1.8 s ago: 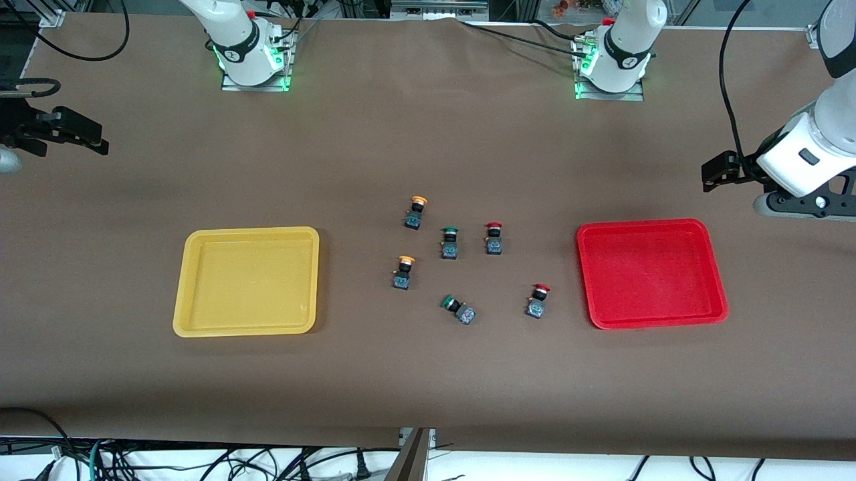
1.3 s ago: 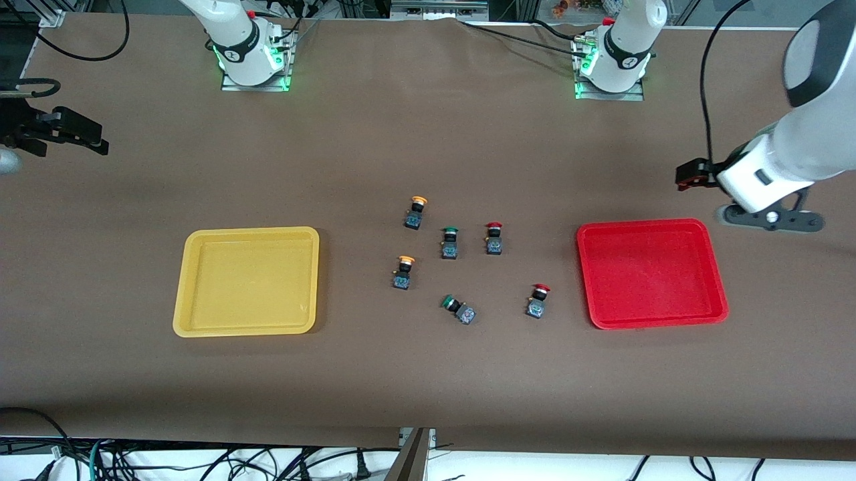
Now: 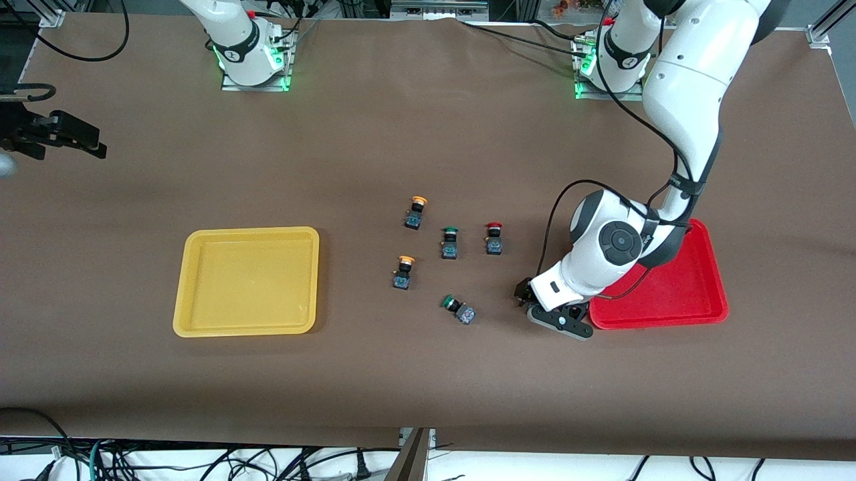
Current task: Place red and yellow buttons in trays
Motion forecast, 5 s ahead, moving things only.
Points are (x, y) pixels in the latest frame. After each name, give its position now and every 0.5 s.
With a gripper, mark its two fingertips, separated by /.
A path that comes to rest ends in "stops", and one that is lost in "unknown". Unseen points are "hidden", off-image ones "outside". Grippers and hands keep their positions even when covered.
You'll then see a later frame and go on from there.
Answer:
yellow push button: (416, 212) (416, 212) (416, 212) (416, 212) (416, 212) (416, 212) (416, 212) hidden hidden hidden (229, 271)
robot's left gripper: (521, 302)/(556, 316) (518, 302)/(552, 315) (519, 300)/(548, 311) (527, 302)/(542, 307) (571, 285)/(587, 291) (641, 282)/(656, 292) (612, 276)/(628, 287) (603, 262)/(634, 285) (509, 241)/(544, 254) (482, 243)/(517, 248) (482, 238)/(506, 241)
robot's right gripper: (46, 154)/(103, 153) (70, 189)/(121, 187) (121, 225)/(165, 222) (185, 255)/(226, 252) (274, 263)/(314, 268) (357, 244)/(393, 253) (386, 217)/(420, 226) (398, 205)/(428, 214) (399, 220)/(413, 224) (329, 246)/(345, 249) (235, 272)/(252, 272)

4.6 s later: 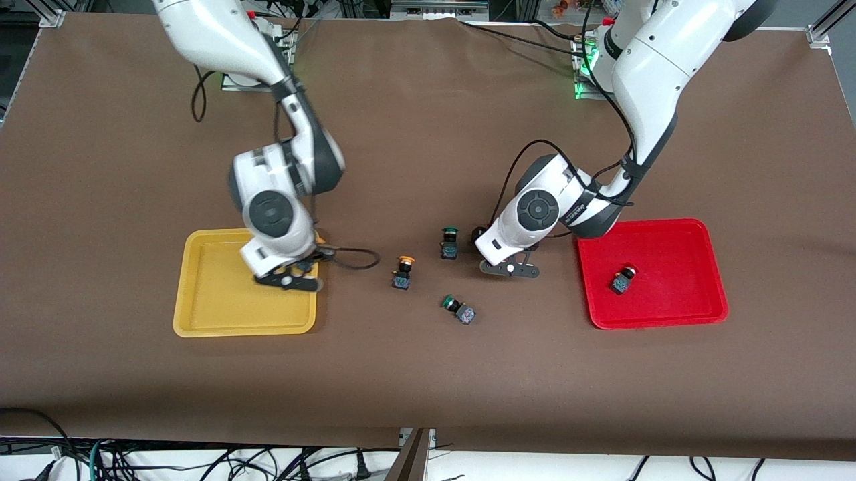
yellow push button: (403, 273) (403, 273) (403, 273) (403, 273) (403, 273) (403, 273) (393, 273) (354, 277) (315, 280) (281, 278) (279, 272)
robot's left gripper: (482, 241)/(516, 246) (483, 238)/(500, 240) (512, 247)/(529, 250) (621, 255)/(638, 263) (658, 260)/(673, 269) (655, 263)/(670, 271) (650, 261)/(678, 276) (642, 258)/(680, 277) (668, 220)/(717, 240) (690, 202)/(746, 209) (710, 193)/(762, 191)
robot's right gripper: (300, 256)/(316, 258) (219, 273)/(236, 273) (223, 271)/(238, 270) (235, 284)/(271, 282) (334, 273)/(370, 279) (374, 275)/(408, 280) (384, 278)/(418, 282) (395, 283)/(410, 285) (345, 291)/(361, 293) (269, 288)/(285, 287) (267, 279)/(286, 277)

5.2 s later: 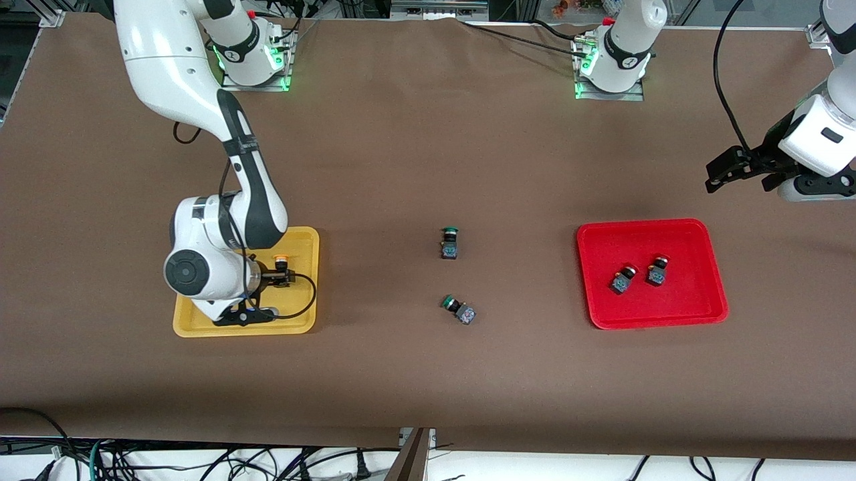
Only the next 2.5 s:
robot's right gripper: (260, 281)/(286, 279) (189, 265)/(231, 262) (99, 204)/(149, 202) (40, 144)/(94, 142) (53, 137)/(108, 135) (53, 137)/(109, 136)

